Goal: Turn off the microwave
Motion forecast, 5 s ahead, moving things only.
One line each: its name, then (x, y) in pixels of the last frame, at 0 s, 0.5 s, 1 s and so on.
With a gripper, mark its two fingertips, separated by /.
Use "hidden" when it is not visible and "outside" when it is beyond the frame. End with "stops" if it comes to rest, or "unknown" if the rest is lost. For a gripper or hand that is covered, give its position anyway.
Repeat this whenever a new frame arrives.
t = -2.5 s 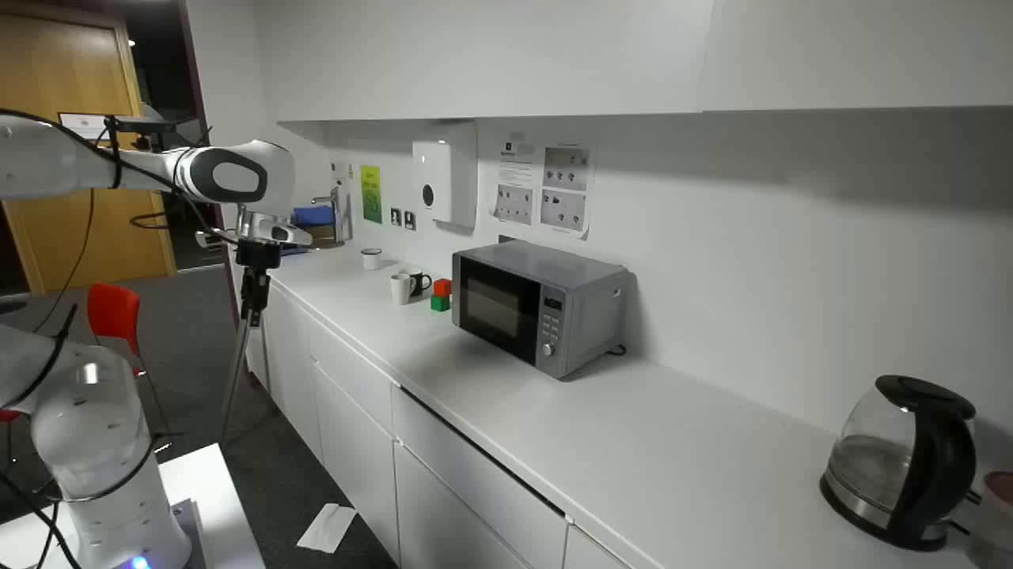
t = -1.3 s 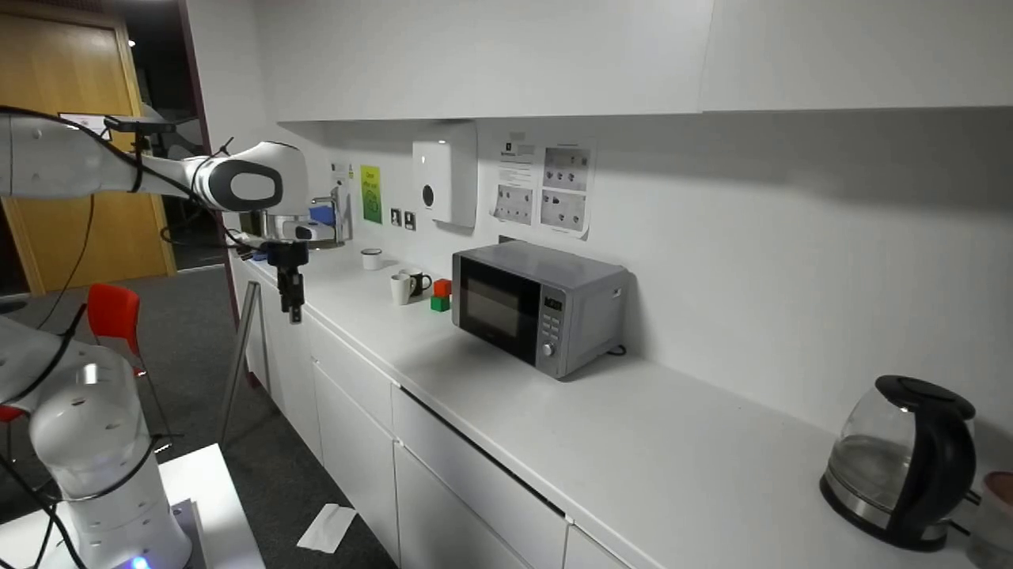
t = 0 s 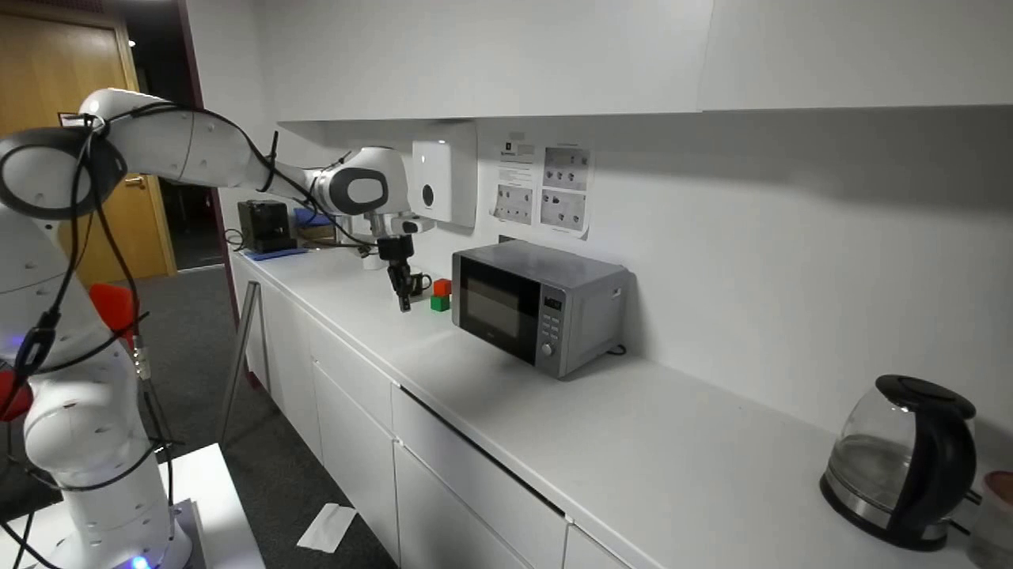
gripper: (408, 311)/(408, 311) (442, 316)/(442, 315) (444, 320)/(444, 320) (447, 319)/(447, 319) (469, 324)/(469, 324) (495, 329)/(495, 329) (508, 334)/(508, 333) (522, 339)/(522, 339) (526, 333)/(526, 333) (534, 336)/(534, 336) (542, 336)/(542, 336)

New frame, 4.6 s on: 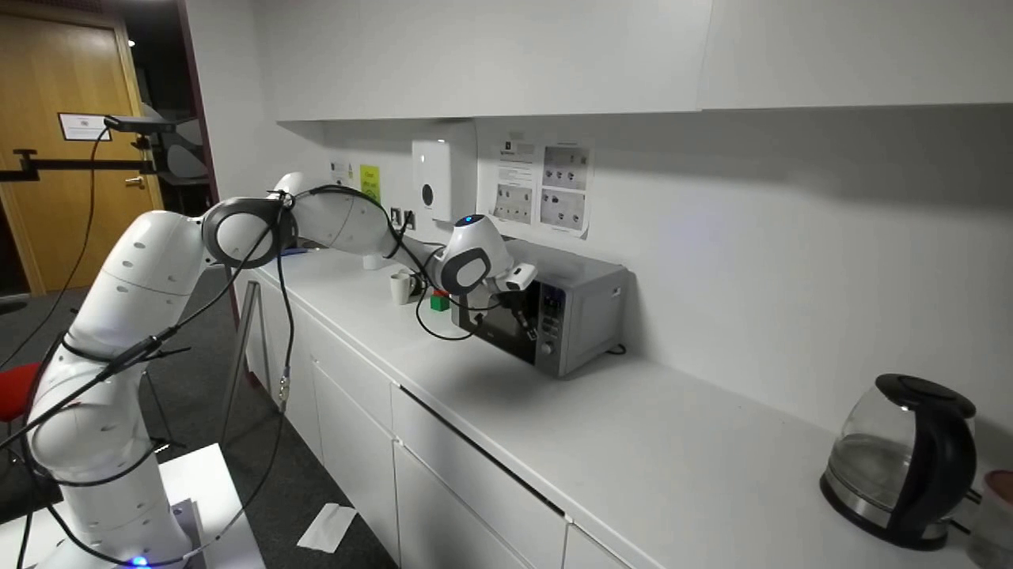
gripper: (535, 337)/(535, 336) (543, 336)/(543, 336) (544, 335)/(544, 335) (544, 335)/(544, 335) (537, 339)/(537, 339) (509, 349)/(509, 349) (470, 333)/(470, 333) (448, 311)/(448, 311) (448, 304)/(448, 304) (450, 297)/(450, 297) (447, 300)/(446, 291)

